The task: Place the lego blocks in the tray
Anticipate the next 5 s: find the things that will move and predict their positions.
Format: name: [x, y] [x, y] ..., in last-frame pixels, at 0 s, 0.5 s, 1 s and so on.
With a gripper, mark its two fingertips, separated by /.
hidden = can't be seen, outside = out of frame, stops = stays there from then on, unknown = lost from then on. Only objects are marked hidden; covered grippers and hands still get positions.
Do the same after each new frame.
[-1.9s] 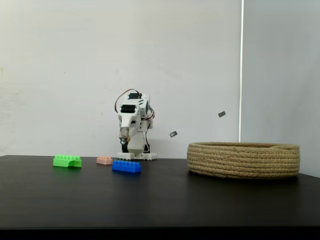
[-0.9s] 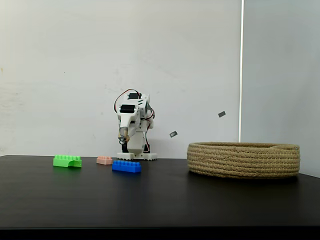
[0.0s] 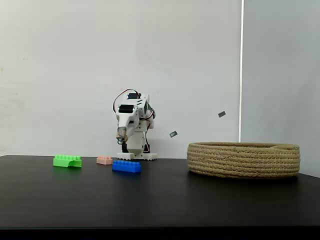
blue lego block: [126, 166] [126, 166] [126, 166] [126, 166] [126, 166] [126, 166] [128, 166] [138, 152] [177, 127] [221, 126] [228, 129]
gripper: [126, 146]/[126, 146] [126, 146]/[126, 146] [127, 139]/[121, 139] [123, 144]/[103, 146] [128, 160]/[100, 161] [131, 172]/[102, 171] [132, 178]/[113, 178] [132, 174]/[124, 174] [183, 121]/[175, 122] [233, 134]/[223, 136] [229, 130]/[186, 142]

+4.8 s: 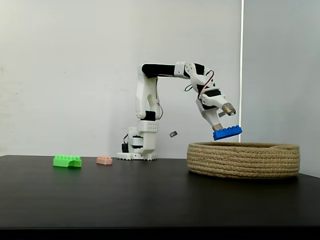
blue lego block: [227, 133] [229, 124] [231, 115] [234, 104] hidden hidden hidden hidden hidden hidden hidden
green lego block: [67, 161] [67, 161] [67, 161] [67, 161] [67, 161] [67, 161] [67, 161] [67, 161] [67, 161] [85, 158] [118, 152]
gripper: [231, 137]/[194, 146] [227, 131]/[186, 150] [235, 114]/[206, 145] [239, 100]/[219, 139] [238, 90]/[227, 127] [209, 92]/[182, 123] [142, 110]/[103, 127] [95, 143]/[62, 144] [86, 168]/[55, 166] [79, 178]/[68, 178] [121, 163]/[114, 162]

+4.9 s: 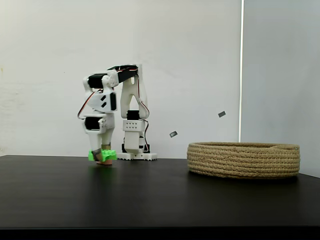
green lego block: [102, 155] [180, 136] [226, 124] hidden hidden hidden hidden hidden hidden hidden hidden
pink lego block: [105, 160] [105, 160] [105, 160] [105, 160] [104, 160] [104, 160] [110, 157] [148, 139] [206, 110] hidden hidden
gripper: [106, 171]/[99, 171] [198, 127]/[190, 129] [240, 123]/[216, 135] [187, 121]/[159, 129] [124, 152]/[94, 151] [108, 166]/[82, 165] [105, 173]/[98, 172] [144, 145]/[138, 145] [223, 112]/[214, 115] [235, 119]/[212, 135] [200, 87]/[200, 87]

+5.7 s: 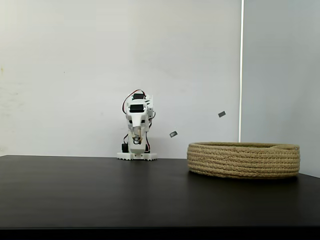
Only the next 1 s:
gripper: [141, 134]/[141, 134] [142, 148]/[142, 148] [141, 148]/[141, 148]

